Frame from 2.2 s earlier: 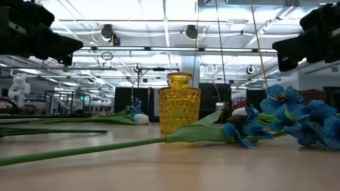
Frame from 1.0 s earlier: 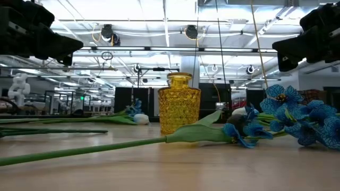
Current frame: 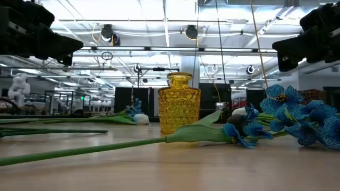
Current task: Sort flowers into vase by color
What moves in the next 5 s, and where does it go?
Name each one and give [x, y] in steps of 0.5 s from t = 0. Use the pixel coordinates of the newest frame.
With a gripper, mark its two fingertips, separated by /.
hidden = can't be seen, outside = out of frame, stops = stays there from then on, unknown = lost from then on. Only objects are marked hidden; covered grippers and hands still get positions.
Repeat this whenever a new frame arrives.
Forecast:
robot's left gripper: [81, 46]/[80, 45] [81, 46]/[80, 45] [81, 46]/[80, 45] [81, 46]/[80, 45] [81, 46]/[80, 45] [81, 46]/[80, 45] [81, 46]/[80, 45] [81, 46]/[80, 45] [81, 46]/[80, 45] [82, 45]/[81, 43] outside
robot's right gripper: [273, 47]/[273, 47] [273, 47]/[273, 47] [273, 47]/[273, 47] [273, 47]/[273, 47] [273, 45]/[273, 45] [270, 39]/[270, 39] outside outside outside [219, 32]/[219, 32] [223, 50]/[223, 50]

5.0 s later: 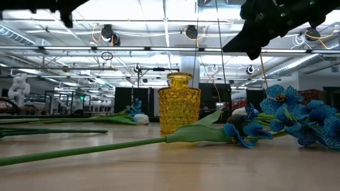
white tulip: [258, 117] [258, 117] [258, 117] [258, 117] [258, 117] [254, 118] [234, 93] [215, 54] [201, 24] [186, 18] [174, 14]
robot's left gripper: outside [132, 15]/[132, 14] [131, 28]/[131, 27] [123, 41]/[123, 40] [126, 37]/[125, 36] [126, 37]/[125, 36] [128, 33]/[128, 33] [136, 19]/[136, 18] [141, 8]/[141, 7] [153, 17]/[152, 15] [154, 22]/[154, 13]
robot's right gripper: [223, 50]/[223, 50] [223, 57]/[223, 57] [230, 67]/[230, 67] [269, 102]/[271, 102] [269, 124]/[276, 122] [265, 131]/[267, 131] [237, 103]/[237, 103] [206, 28]/[206, 28] [197, 13]/[197, 13] [179, 6]/[179, 6] [173, 10]/[173, 11]

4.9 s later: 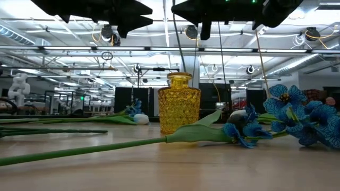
white tulip: [174, 14] [174, 14] [175, 15] [175, 16] [175, 17] [175, 17] [170, 17] [162, 16] [162, 30] [165, 36] [168, 45]
robot's left gripper: [152, 21]/[151, 12] [164, 26]/[165, 17] [165, 24]/[166, 15] [171, 25]/[171, 16] [180, 28]/[181, 19] [179, 22]/[179, 21] [173, 15]/[173, 15] [164, 16]/[164, 16] [166, 31]/[166, 31] [169, 39]/[169, 38] [171, 49]/[171, 49]
robot's right gripper: [173, 10]/[173, 11] [173, 10]/[173, 11] [173, 11]/[173, 12] [173, 12]/[173, 12] [173, 12]/[173, 12] [173, 17]/[173, 17] [177, 13]/[180, 20] [187, 19]/[190, 27] [191, 32]/[195, 39] [193, 38]/[197, 43] [193, 38]/[197, 44]

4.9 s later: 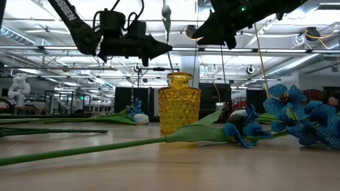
white tulip: [168, 46] [166, 42] [167, 37] [167, 37] [167, 36] [167, 36] [167, 36] [167, 39] [168, 42] [168, 44] [167, 57]
robot's left gripper: [171, 48]/[171, 47] [170, 43]/[170, 43] [171, 38]/[171, 38] [171, 38]/[171, 37] [171, 37]/[171, 37] [171, 36]/[171, 36] [171, 36]/[171, 36] [171, 40]/[171, 40] [170, 44]/[170, 43] [171, 48]/[171, 47] [170, 57]/[170, 55]
robot's right gripper: [193, 38]/[197, 44] [194, 48]/[198, 53] [202, 94]/[207, 94] [205, 120]/[209, 118] [201, 121]/[203, 120] [194, 116]/[194, 115] [191, 112]/[191, 112] [187, 108]/[187, 107] [187, 108]/[187, 107] [188, 109]/[188, 109] [191, 112]/[191, 112]

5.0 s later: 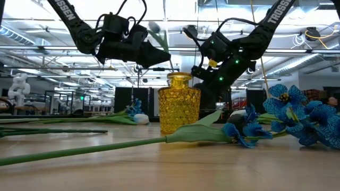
white tulip: [167, 57] [171, 64] [171, 64] [174, 66] [179, 64] [180, 62] [176, 63] [172, 63] [165, 60] [159, 58] [160, 57]
robot's left gripper: [170, 57]/[170, 55] [162, 76]/[162, 73] [157, 79]/[156, 76] [153, 84]/[152, 81] [141, 90]/[140, 88] [137, 71]/[136, 67] [119, 91]/[117, 88] [115, 95]/[114, 93] [110, 98]/[109, 96] [100, 108]/[98, 108] [98, 110]/[97, 111]
robot's right gripper: [191, 112]/[191, 112] [206, 107]/[206, 107] [213, 105]/[213, 105] [211, 105]/[212, 105] [207, 103]/[208, 103] [210, 106]/[211, 106] [207, 106]/[208, 106] [203, 110]/[203, 110] [195, 111]/[196, 110] [190, 105]/[191, 104] [194, 110]/[195, 110]

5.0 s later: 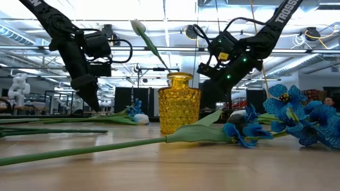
white tulip: [107, 120] [107, 120] [107, 120] [107, 120] [107, 120] [107, 120] [105, 117] [104, 90] [105, 53] [109, 24] [109, 5]
robot's left gripper: [98, 110]/[97, 111] [98, 118]/[96, 119] [97, 118]/[96, 119] [99, 117]/[98, 119] [99, 117]/[98, 118] [98, 121]/[97, 121] [95, 115]/[95, 115] [101, 89]/[101, 89] [111, 51]/[111, 50] [118, 14]/[118, 14] outside
robot's right gripper: [194, 110]/[195, 110] [195, 112]/[195, 111] [191, 109]/[192, 109] [191, 108]/[191, 108] [197, 103]/[198, 103] [202, 91]/[202, 92] [202, 85]/[202, 86] [202, 85]/[202, 86] [202, 85]/[202, 86] [201, 82]/[202, 82] [192, 24]/[193, 26]

